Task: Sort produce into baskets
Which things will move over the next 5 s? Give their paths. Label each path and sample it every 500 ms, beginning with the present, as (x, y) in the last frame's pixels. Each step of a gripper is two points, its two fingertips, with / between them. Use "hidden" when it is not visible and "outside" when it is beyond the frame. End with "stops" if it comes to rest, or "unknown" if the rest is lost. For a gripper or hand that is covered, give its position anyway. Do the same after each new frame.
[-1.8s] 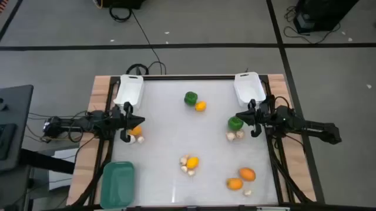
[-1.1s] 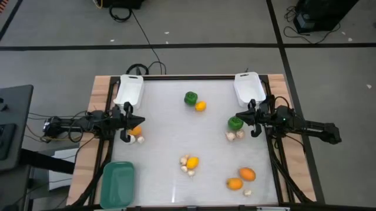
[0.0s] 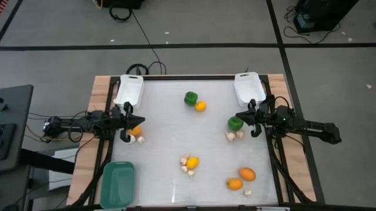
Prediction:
green bell pepper: (191, 98) (191, 98) (191, 98) (191, 98) (191, 98) (191, 98) (191, 98) (191, 98) (191, 99) (190, 99) (178, 95)
robot's left gripper: (145, 120)/(145, 120) (142, 115)/(141, 116) (141, 106)/(141, 107) (157, 109)/(159, 112) (173, 99)/(179, 106) (182, 96)/(188, 105) (185, 90)/(194, 98) (185, 91)/(194, 99) (185, 93)/(194, 102) (186, 96)/(193, 104) (175, 88)/(182, 96)
robot's right gripper: (236, 115)/(236, 114) (236, 115)/(236, 114) (246, 93)/(246, 93) (240, 96)/(240, 96) (222, 101)/(221, 99) (222, 105)/(226, 100) (227, 103)/(232, 97) stops

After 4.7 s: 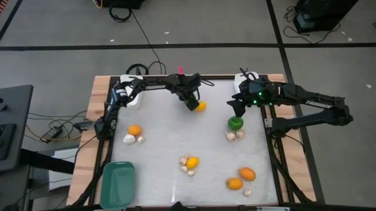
green bell pepper: (190, 99) (170, 92) (151, 84) (140, 81) (132, 78) (131, 80) (130, 81) (128, 86) stops
robot's left gripper: (184, 97)/(191, 104) (167, 81)/(175, 89) (142, 80)/(152, 86) (133, 85)/(145, 88) (125, 80)/(137, 80) (125, 82)/(137, 82) (124, 81)/(136, 81) (123, 81)/(136, 83) (137, 69)/(148, 74) (161, 84)/(170, 94) (161, 114)/(169, 122)
robot's right gripper: (227, 103)/(232, 98) (227, 101)/(232, 96) (226, 102)/(231, 97) (224, 102)/(228, 97) (224, 101)/(229, 96) (224, 100)/(229, 95) (224, 100)/(229, 95) (224, 101)/(229, 97) (223, 99)/(228, 95) (217, 105)/(222, 100) (218, 109)/(222, 103)

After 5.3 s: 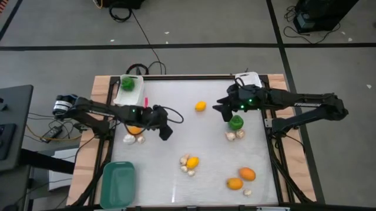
green bell pepper: (236, 123) (236, 123) (236, 123) (236, 123) (234, 123) (224, 121) (215, 120) (207, 120) (205, 124) (203, 126) (202, 127)
robot's left gripper: (163, 121)/(170, 128) (164, 132)/(169, 140) (184, 130)/(188, 137) (185, 115)/(190, 122) (180, 112)/(185, 119) (178, 109)/(183, 117) (182, 115)/(185, 124) (192, 116)/(193, 127) (200, 115)/(199, 128) (202, 118)/(200, 130) (202, 119)/(200, 130)
robot's right gripper: (212, 108)/(216, 103) (208, 124)/(211, 118) (228, 122)/(233, 117) (237, 124)/(245, 115) (232, 123)/(243, 115) (230, 127)/(241, 120) (218, 127)/(224, 118) (206, 127)/(209, 115) (204, 132)/(206, 121) (202, 132)/(204, 120) (201, 132)/(203, 121)

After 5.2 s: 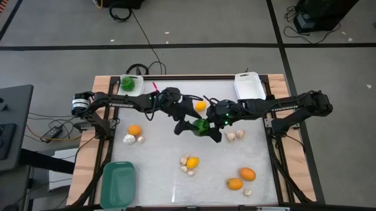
green bell pepper: (201, 127) (201, 128) (199, 123) (180, 108) (161, 93) (144, 90) (131, 91) (127, 93) (129, 95) (131, 96) (132, 96)
robot's left gripper: (201, 122)/(198, 133) (201, 121)/(198, 134) (200, 118)/(198, 130) (198, 113)/(197, 123) (155, 90)/(164, 96) (127, 83)/(139, 86) (120, 92)/(133, 93) (119, 91)/(133, 93) (128, 79)/(142, 83) (152, 80)/(160, 84) (167, 96)/(173, 103)
robot's right gripper: (200, 132)/(203, 122) (200, 132)/(203, 121) (199, 130)/(201, 119) (200, 132)/(203, 121) (208, 132)/(214, 122) (209, 135)/(215, 125) (207, 135)/(212, 126) (207, 136)/(212, 127) (205, 136)/(208, 126) (205, 128)/(208, 123) (226, 122)/(230, 117)

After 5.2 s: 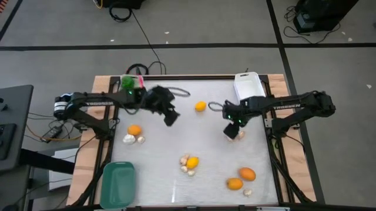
orange mango: (135, 130) (135, 130) (135, 130) (135, 130) (135, 130) (135, 130) (135, 131) (139, 130) (152, 129) (169, 128) (183, 135)
small garlic bulb: (140, 139) (140, 139) (140, 139) (140, 139) (140, 139) hidden hidden (179, 121) hidden hidden (192, 111)
robot's left gripper: (175, 108)/(180, 116) (182, 124)/(186, 133) (184, 126)/(188, 134) (166, 122)/(168, 130) (145, 124)/(148, 132) (136, 126)/(140, 138) (130, 126)/(136, 137) (133, 130)/(139, 139) (143, 130)/(147, 137) (166, 129)/(168, 136) (172, 130)/(173, 136)
robot's right gripper: (231, 131)/(236, 126) (238, 148)/(243, 142) (224, 144)/(226, 138) (205, 131)/(207, 128) (193, 127)/(195, 122) (193, 130)/(196, 125) (194, 134)/(196, 129) (194, 136)/(196, 131) (194, 136)/(196, 131) (191, 139)/(192, 133) (185, 136)/(183, 123)

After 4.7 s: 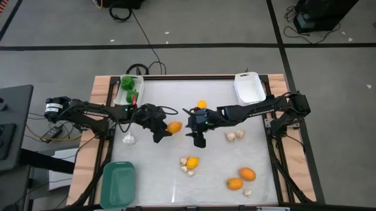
yellow lemon: (202, 105) (202, 105) (202, 105) (202, 105) (202, 105) (202, 105) (203, 105) (217, 93) (242, 84) (248, 84) (244, 90)
orange mango: (175, 127) (189, 139) (198, 146) (193, 145) (193, 147) (191, 146) (189, 144) (185, 142) (184, 141) (182, 142) (181, 141)
robot's left gripper: (171, 129)/(172, 135) (172, 128)/(173, 134) (174, 130)/(177, 136) (176, 133)/(179, 139) (175, 131)/(179, 136) (175, 131)/(179, 136) (174, 131)/(178, 136) (172, 132)/(177, 137) (172, 132)/(177, 137) (172, 132)/(177, 137) (174, 134)/(177, 140)
robot's right gripper: (186, 135)/(186, 127) (186, 136)/(186, 121) (208, 145)/(206, 133) (196, 140)/(197, 127) (198, 98)/(208, 94) (196, 107)/(206, 104) (198, 109)/(205, 107) (209, 93)/(216, 92) (238, 85)/(246, 84) (242, 86)/(250, 86) (240, 85)/(251, 85)

